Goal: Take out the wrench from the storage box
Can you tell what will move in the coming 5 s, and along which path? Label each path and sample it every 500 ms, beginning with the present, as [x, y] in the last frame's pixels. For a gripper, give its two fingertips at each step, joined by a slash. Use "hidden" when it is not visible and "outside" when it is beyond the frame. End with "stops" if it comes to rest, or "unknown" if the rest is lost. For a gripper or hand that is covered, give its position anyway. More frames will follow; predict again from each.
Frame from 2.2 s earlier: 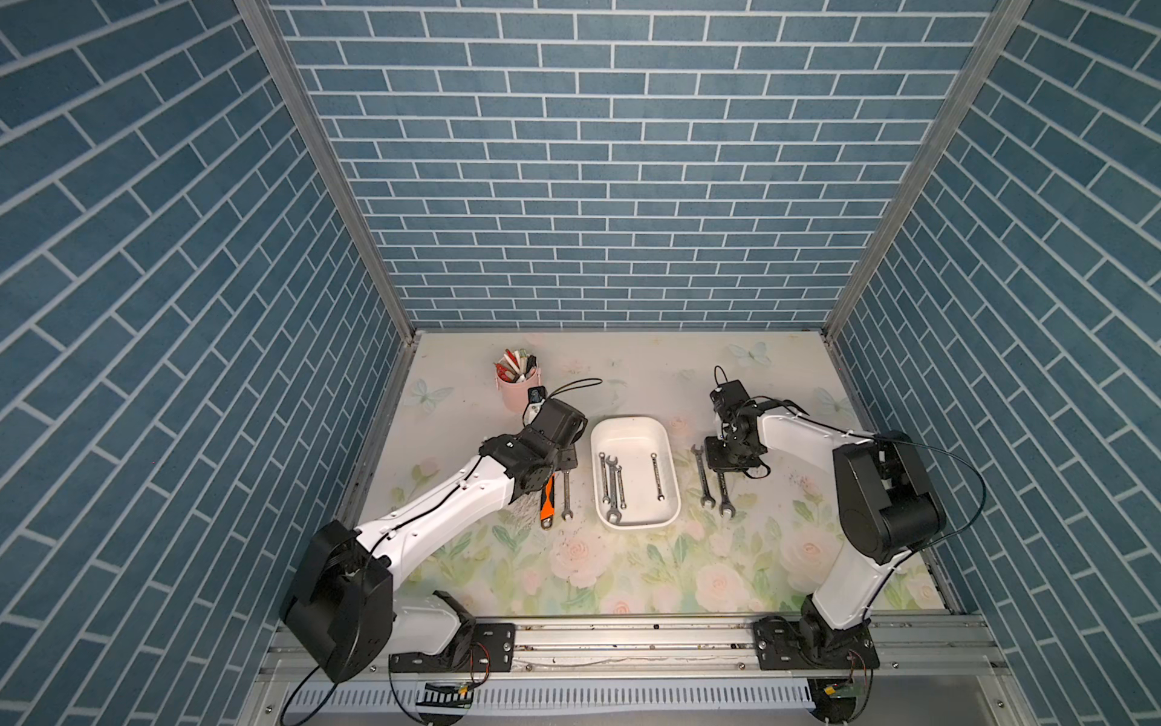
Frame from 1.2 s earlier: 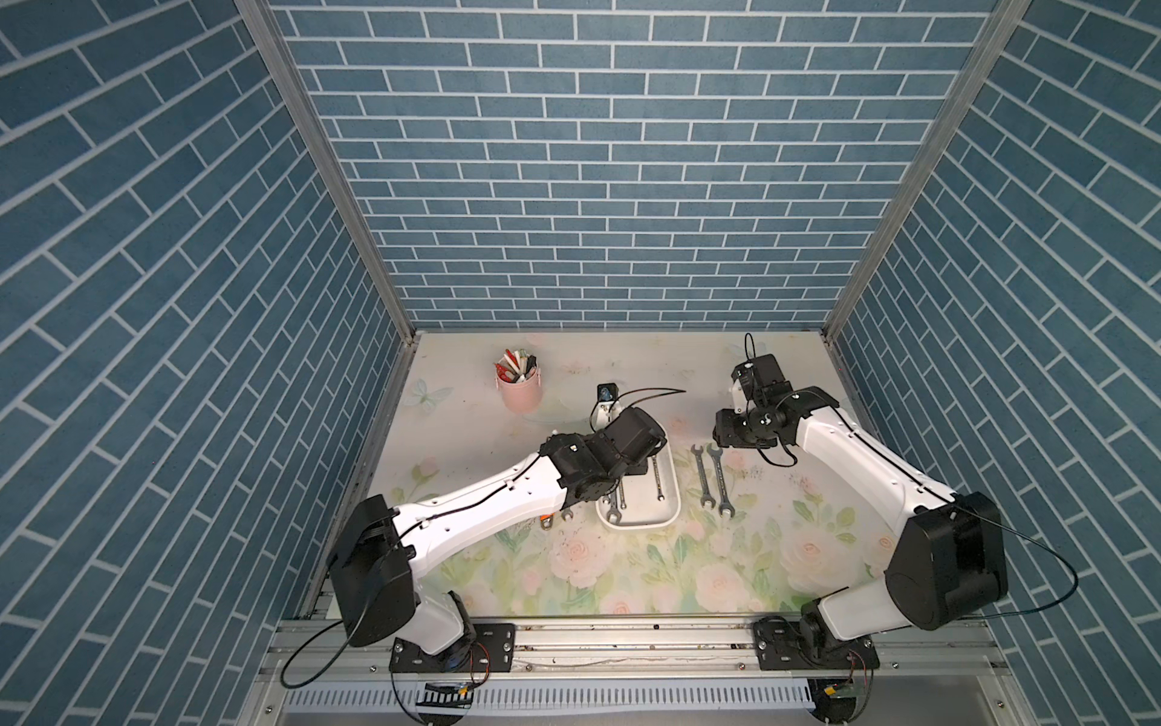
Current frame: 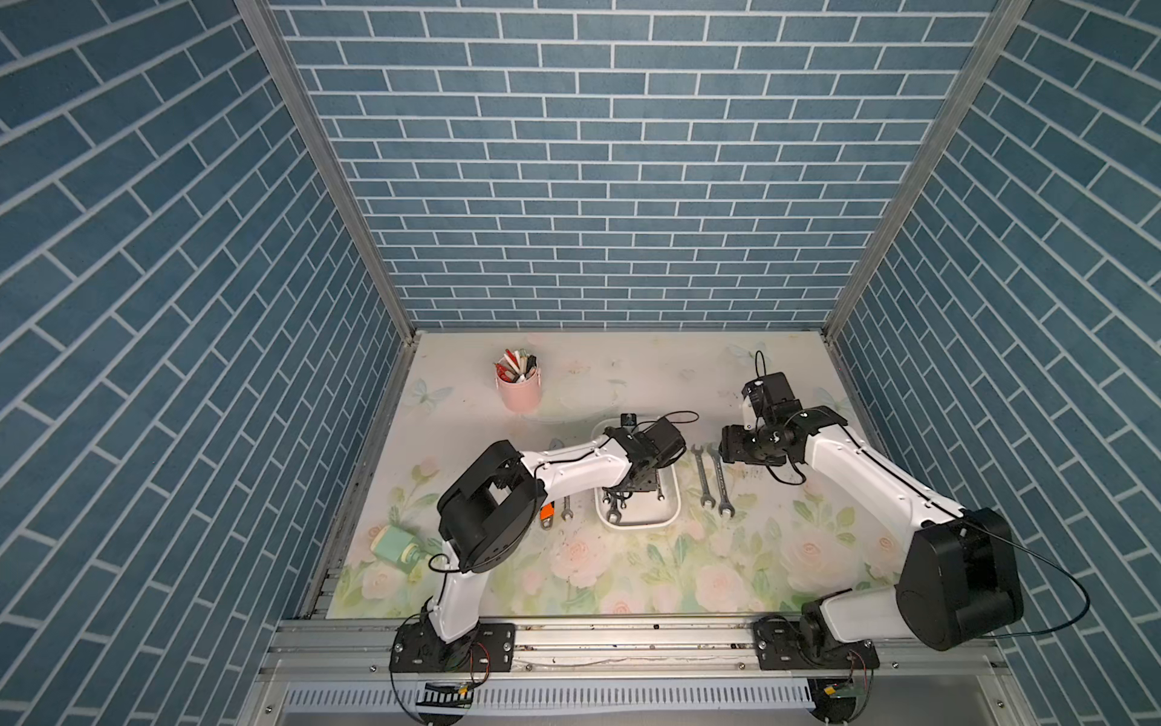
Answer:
short silver wrench: [622, 486] [622, 486] [628, 486] [628, 486] [627, 486] [626, 486] [625, 486] [618, 478] [604, 461] [589, 444] [547, 469]
robot's left gripper: [620, 477]/[636, 478] [620, 481]/[635, 482] [629, 480]/[632, 480] [628, 479]/[631, 479] [626, 456]/[627, 456] [620, 476]/[629, 477] [624, 479]/[631, 479] [623, 479]/[627, 480] [620, 464]/[624, 465] [594, 430]/[598, 430] [545, 463]/[549, 463]

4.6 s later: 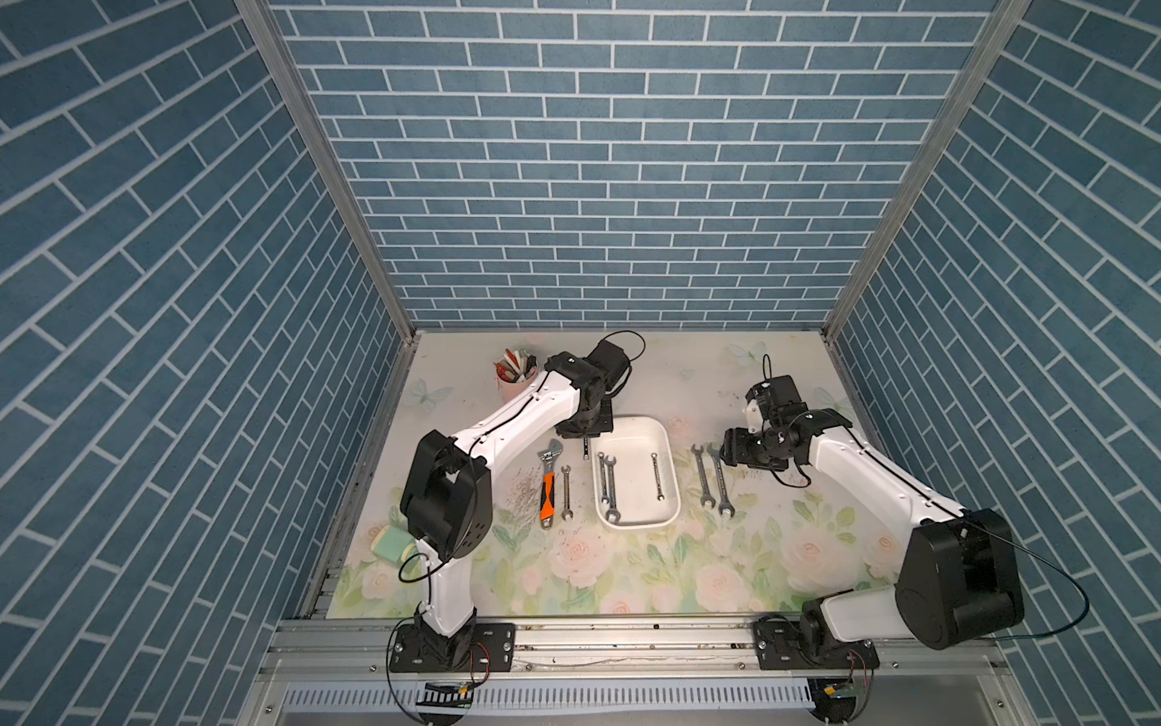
short silver wrench: [586, 441] [537, 476] [528, 481] stops
robot's left gripper: [585, 432]/[589, 431] [536, 469]/[539, 469] [528, 472]/[531, 472] [519, 474]/[535, 473] [494, 433]/[537, 429] [487, 432]/[534, 428] [486, 435]/[533, 432] [486, 437]/[533, 434] stops
robot's right gripper: [721, 455]/[750, 459] [720, 455]/[749, 459] [718, 452]/[746, 456] [688, 440]/[716, 442] [639, 444]/[671, 442] [612, 473]/[643, 469] [600, 469]/[629, 466] [607, 475]/[629, 472] [614, 473]/[631, 471] [612, 477]/[631, 474] [614, 483]/[624, 481]

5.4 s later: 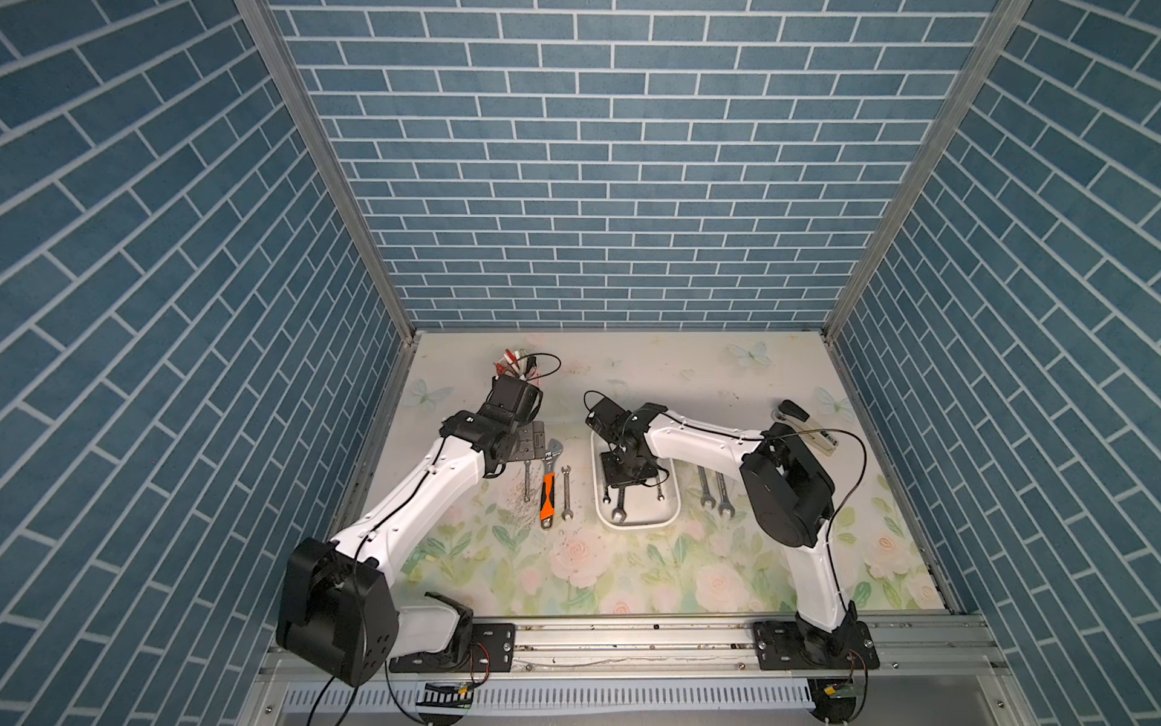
large open-end wrench: [622, 490] [635, 490] [637, 489] [638, 488] [637, 479] [650, 458] [689, 459] [697, 472] [689, 477] stops
robot's left gripper: [487, 444]/[533, 441] [486, 444]/[533, 441] [487, 444]/[533, 442] [487, 444]/[533, 442] [486, 445]/[532, 442] [485, 445]/[531, 443] [484, 444]/[531, 442] [485, 441]/[533, 437] [490, 439]/[538, 432] [534, 428]/[583, 422] [617, 442]/[655, 441]
robot's right gripper: [620, 482]/[626, 481] [633, 485]/[646, 482] [629, 486]/[646, 484] [631, 481]/[637, 480] [630, 474]/[635, 473] [641, 447]/[647, 446] [689, 437]/[695, 437] [691, 462]/[697, 461] [681, 470]/[687, 470] [682, 463]/[698, 463] [706, 456]/[723, 457]

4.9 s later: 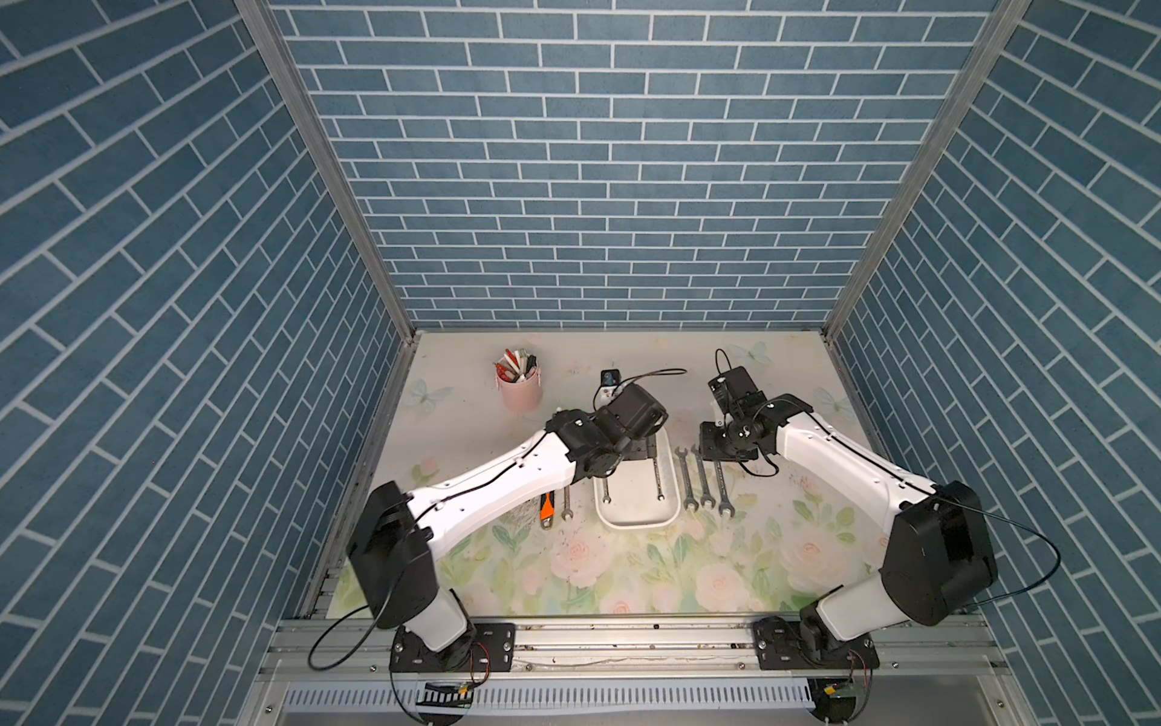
thin combination wrench: [657, 476] [657, 476] [653, 473] [649, 470] [644, 468] [642, 468] stops
robot's left gripper: [605, 436]/[646, 434] [628, 471]/[665, 472] [627, 476]/[666, 478] [620, 467]/[650, 469] [621, 462]/[647, 464] [636, 466]/[651, 466] [638, 468]/[642, 468] [635, 467]/[638, 467] [632, 444]/[638, 444] [628, 469]/[640, 471] [634, 470]/[637, 470]
robot's right gripper: [701, 450]/[718, 451] [715, 464]/[733, 466] stops

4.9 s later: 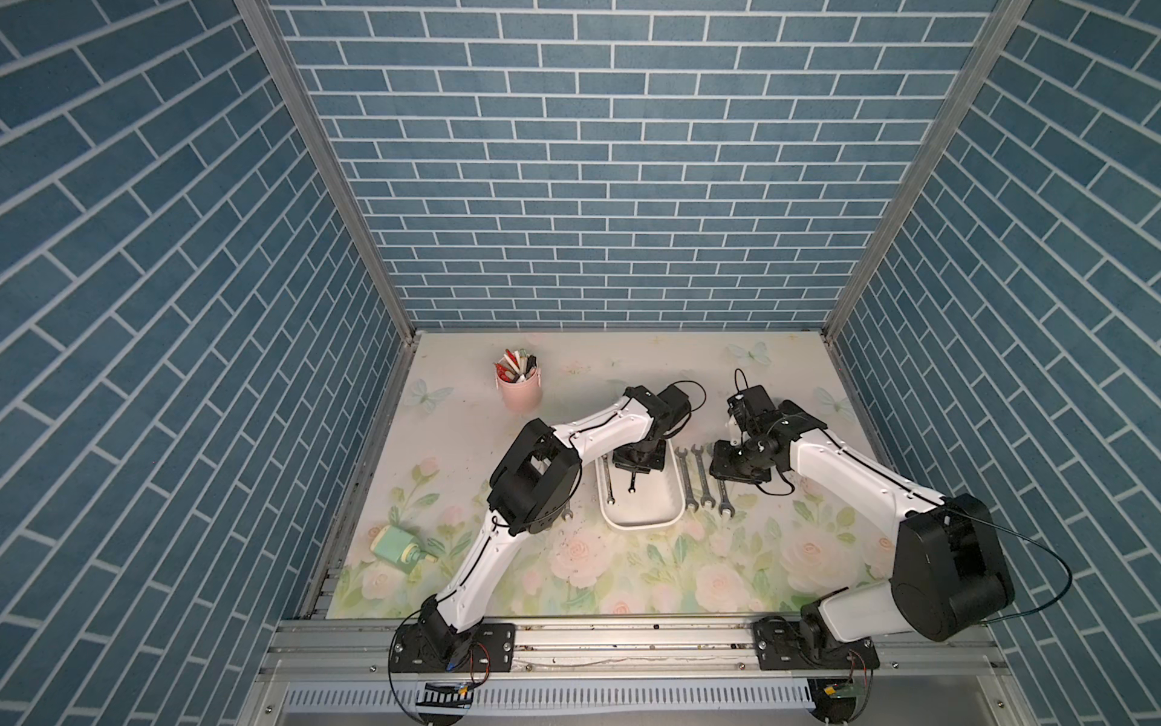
thin combination wrench: [635, 470] [635, 470] [635, 470] [636, 470] [638, 471] [632, 459] [610, 441] [585, 466] [581, 478] [590, 483] [590, 483]
robot's left gripper: [634, 470]/[637, 470] [634, 467]/[636, 468] [634, 452]/[644, 454] [628, 477]/[640, 480] [635, 478]/[638, 479] [632, 463]/[635, 464] [601, 437]/[605, 437] [575, 469]/[578, 469] [581, 486]/[582, 486] [572, 469]/[583, 468] [526, 431]/[559, 425]
robot's right gripper: [711, 471]/[729, 474] [711, 473]/[729, 476] [711, 473]/[729, 476] [711, 473]/[729, 476] [711, 473]/[729, 476] [711, 473]/[729, 476] [711, 473]/[729, 476] [711, 474]/[729, 477] [710, 464]/[728, 467] [678, 448]/[697, 450] [633, 458]/[653, 457]

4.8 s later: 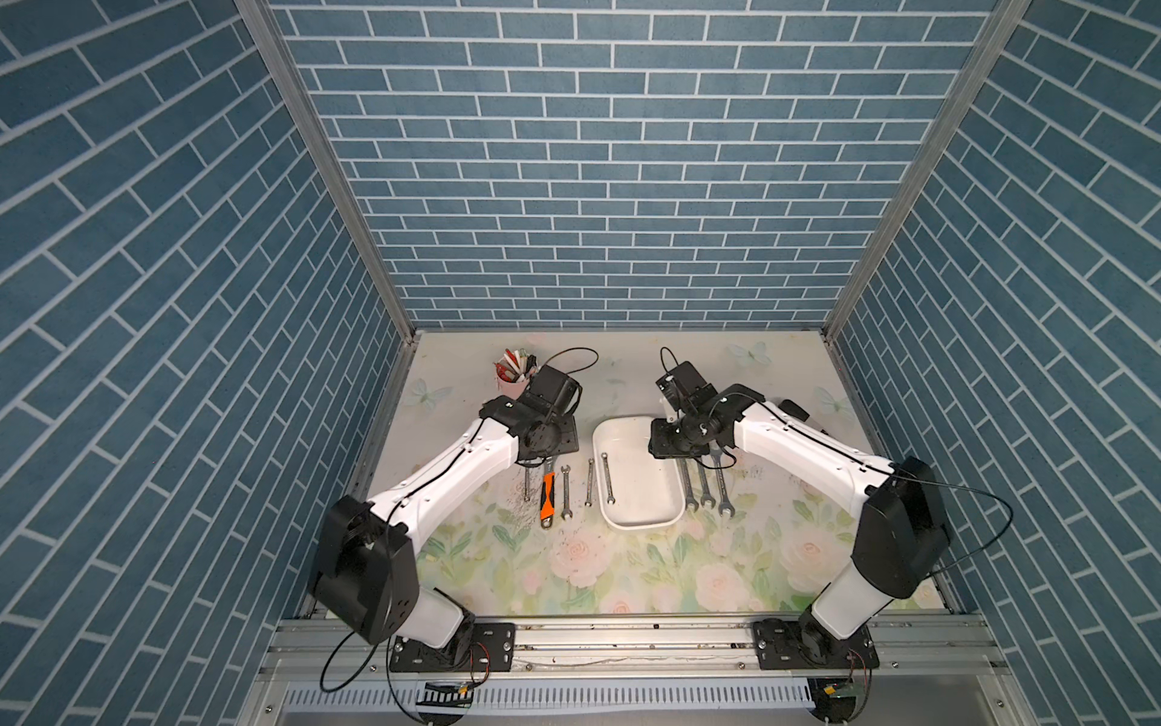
medium combination wrench: [608, 477] [608, 477] [607, 477] [610, 478] [620, 479] [624, 479] [624, 479] [626, 479] [628, 476] [640, 464] [675, 443]
robot's left gripper: [545, 443]/[571, 439] [513, 434]/[547, 427] [507, 437]/[541, 431] stops
robot's right gripper: [649, 450]/[668, 450] [616, 470]/[641, 468] [600, 475]/[631, 470] [606, 477]/[634, 472] [620, 475]/[645, 472] [616, 477]/[639, 474] [620, 482]/[632, 480] [622, 480]/[626, 480] [625, 478]/[629, 477] [637, 464]/[641, 463] [685, 443]/[690, 443]

